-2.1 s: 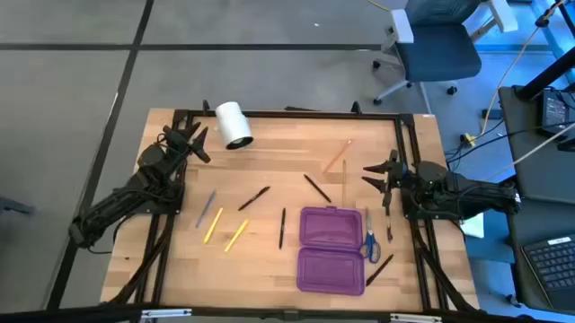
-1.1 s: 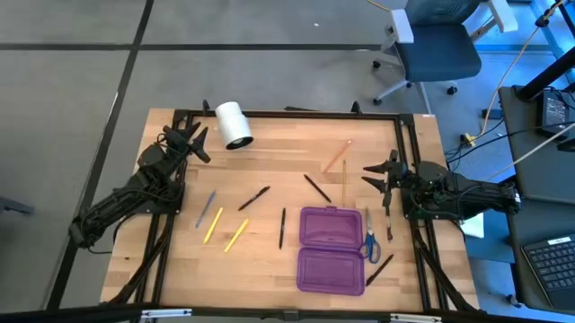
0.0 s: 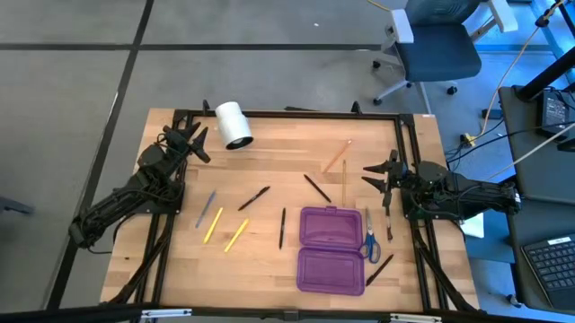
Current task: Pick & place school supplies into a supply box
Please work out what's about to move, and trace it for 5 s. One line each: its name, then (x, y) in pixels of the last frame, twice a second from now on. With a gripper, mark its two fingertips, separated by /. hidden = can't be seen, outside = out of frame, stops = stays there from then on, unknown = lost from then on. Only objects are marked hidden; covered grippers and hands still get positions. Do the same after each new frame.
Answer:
black and silver pen: (388, 223) (388, 223) (388, 223) (388, 223) (388, 223) (388, 223) (388, 223) (385, 223) (365, 228) (337, 255) (332, 261)
robot's right gripper: (362, 177)/(363, 169) (362, 177)/(363, 169) (365, 170)/(366, 164) (375, 182)/(382, 179) (387, 216)/(395, 214) (385, 229)/(394, 228) (384, 230)/(390, 229) (391, 225)/(393, 224) (362, 231)/(363, 229) (341, 259)/(341, 256) (341, 264)/(341, 261)

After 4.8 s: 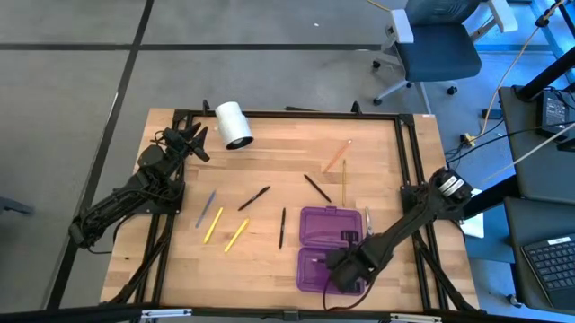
robot's left gripper: (202, 124)/(207, 127) (202, 124)/(207, 127) (202, 124)/(207, 127) (202, 124)/(207, 127) (200, 130)/(202, 137) (222, 152)/(221, 160) (236, 175)/(237, 183) (213, 183)/(218, 189) (211, 190)/(217, 194) (210, 194)/(215, 198) (209, 197)/(214, 200)
robot's right gripper: (341, 264)/(341, 261) (341, 264)/(341, 261) (340, 265)/(341, 261) (354, 238)/(354, 233) (365, 200)/(366, 196) (370, 175)/(372, 170) (367, 187)/(368, 183) (364, 196)/(365, 192) (364, 198)/(365, 194) stops

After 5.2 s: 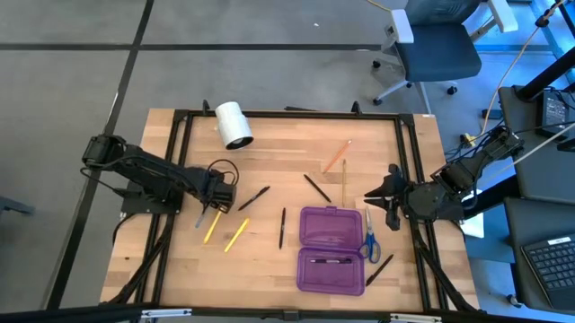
light blue pen: (206, 209) (206, 209) (241, 203) (291, 210) (316, 227) (324, 244) (327, 261) (327, 268) (325, 271) stops
robot's left gripper: (209, 197)/(214, 200) (213, 199)/(213, 199) (241, 198)/(241, 199) (298, 202)/(298, 202) (322, 227)/(322, 227) (328, 248)/(328, 248) (335, 264)/(335, 264) (335, 264)/(335, 264) (334, 262)/(334, 264) (337, 262)/(337, 264) (320, 244)/(320, 251)
robot's right gripper: (365, 201)/(365, 196) (366, 206)/(366, 201) (366, 206)/(366, 201) (364, 201)/(364, 196) (353, 220)/(353, 215) (349, 237)/(348, 232) (352, 233)/(351, 228) (353, 233)/(352, 228) (353, 232)/(352, 227) (356, 231)/(355, 226) (357, 230)/(356, 225)

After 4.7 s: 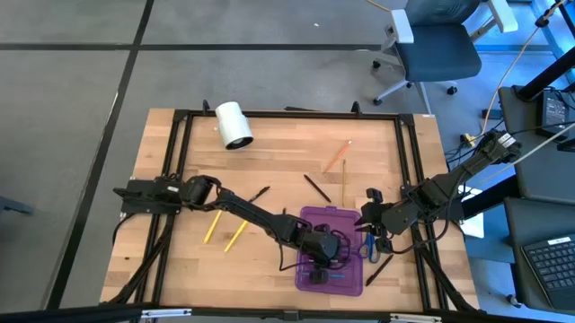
yellow highlighter: (213, 225) (213, 225) (213, 225) (213, 225) (213, 225) (213, 225) (213, 225) (214, 225) (216, 225) (244, 232) (270, 242)
robot's left gripper: (334, 260)/(334, 263) (304, 223)/(306, 231) (260, 202)/(264, 209) (231, 196)/(237, 201) (208, 219)/(215, 223) (211, 226)/(217, 230) (210, 227)/(216, 230) (209, 233)/(216, 236) (212, 234)/(213, 235) (247, 235)/(248, 235) (308, 257)/(308, 258)

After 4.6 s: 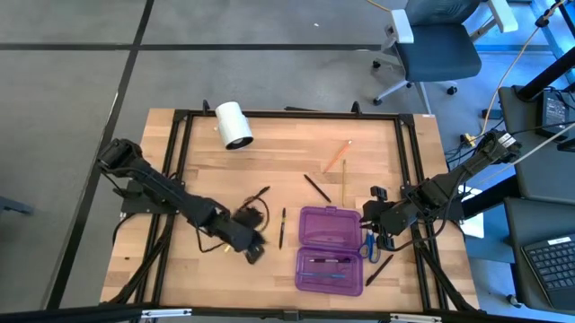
yellow highlighter: (251, 233) (275, 245) (300, 256) (320, 266) stops
robot's left gripper: (266, 241)/(266, 241) (311, 260)/(311, 261) (316, 265)/(316, 266) (313, 266)/(312, 269) (316, 260)/(315, 266) (313, 251)/(311, 257) (316, 240)/(314, 246) (315, 240)/(313, 245) (311, 240)/(310, 245) (311, 240)/(310, 244) (305, 233)/(304, 238)
robot's right gripper: (360, 227)/(360, 222) (359, 224)/(359, 219) (359, 224)/(359, 219) (363, 233)/(362, 228) (380, 269)/(377, 264) (377, 274)/(374, 269) (371, 278)/(370, 273) (374, 282)/(370, 268) (372, 282)/(368, 269) (373, 280)/(370, 272) (372, 278)/(371, 274)

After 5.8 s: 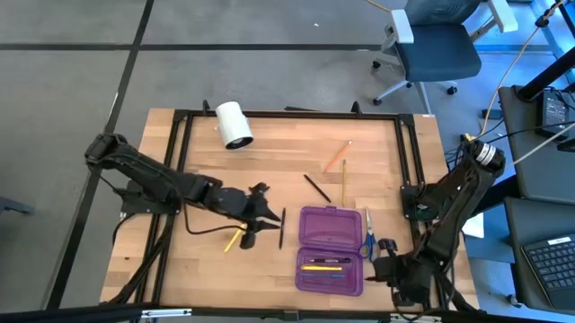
thick black pen: (381, 273) (341, 265) (325, 262) (329, 264) stops
robot's left gripper: (281, 221)/(280, 226) (262, 223)/(261, 227) (254, 216)/(253, 219) stops
robot's right gripper: (376, 280)/(375, 278) (336, 268)/(335, 265) (320, 265)/(319, 262) (321, 267)/(321, 264) (325, 273)/(324, 264) (363, 260)/(368, 253) (373, 262)/(378, 255) (370, 254)/(381, 245) (370, 252)/(380, 247) stops

